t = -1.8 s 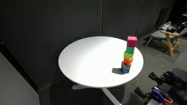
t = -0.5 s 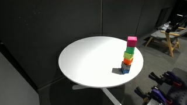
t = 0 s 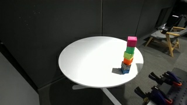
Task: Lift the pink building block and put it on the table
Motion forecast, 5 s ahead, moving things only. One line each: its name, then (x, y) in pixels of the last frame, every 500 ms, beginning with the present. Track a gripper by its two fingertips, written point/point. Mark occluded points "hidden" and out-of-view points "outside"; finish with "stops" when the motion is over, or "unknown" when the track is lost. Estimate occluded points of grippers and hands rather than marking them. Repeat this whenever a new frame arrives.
gripper: (167, 32)/(163, 34) (163, 32)/(160, 36) (159, 31)/(157, 36) (154, 31)/(152, 36) (149, 34)/(146, 39) (146, 34)/(145, 40) (145, 33)/(143, 39) (141, 33)/(138, 39) (139, 34)/(136, 39) stops

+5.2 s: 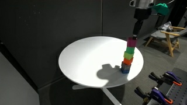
pink building block: (132, 42) (132, 42) (132, 42) (132, 42) (132, 41) (133, 38) (138, 33) (139, 32) (137, 34) (135, 38) (134, 42)
gripper: (138, 34)/(135, 39) (137, 34)/(134, 39) (136, 35)/(133, 40) (134, 36)/(132, 40) (133, 37)/(132, 40) (135, 33)/(133, 35) (140, 28)/(138, 30) (143, 28)/(140, 29) (140, 31)/(136, 32) (138, 35)/(134, 36) (136, 40)/(133, 41)

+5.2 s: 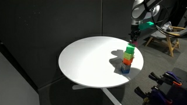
pink building block: (134, 44) (132, 47) (132, 48) (132, 48) (132, 48) (132, 49) (131, 50) hidden hidden hidden hidden
gripper: (135, 41)/(132, 43) (134, 45)/(131, 47) (134, 46)/(130, 47) (134, 45)/(130, 47) (134, 45)/(130, 47) (134, 46)/(130, 48) (133, 47)/(130, 49) (132, 49)/(129, 51) (132, 49)/(128, 51) (134, 48)/(128, 51) (136, 46)/(130, 49)

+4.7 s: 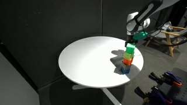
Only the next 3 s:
gripper: (135, 47)/(128, 50) (138, 45)/(131, 48) (141, 42)/(134, 45) (143, 40)/(136, 43) (145, 38)/(138, 41) (147, 35)/(141, 38) (148, 35)/(142, 38)

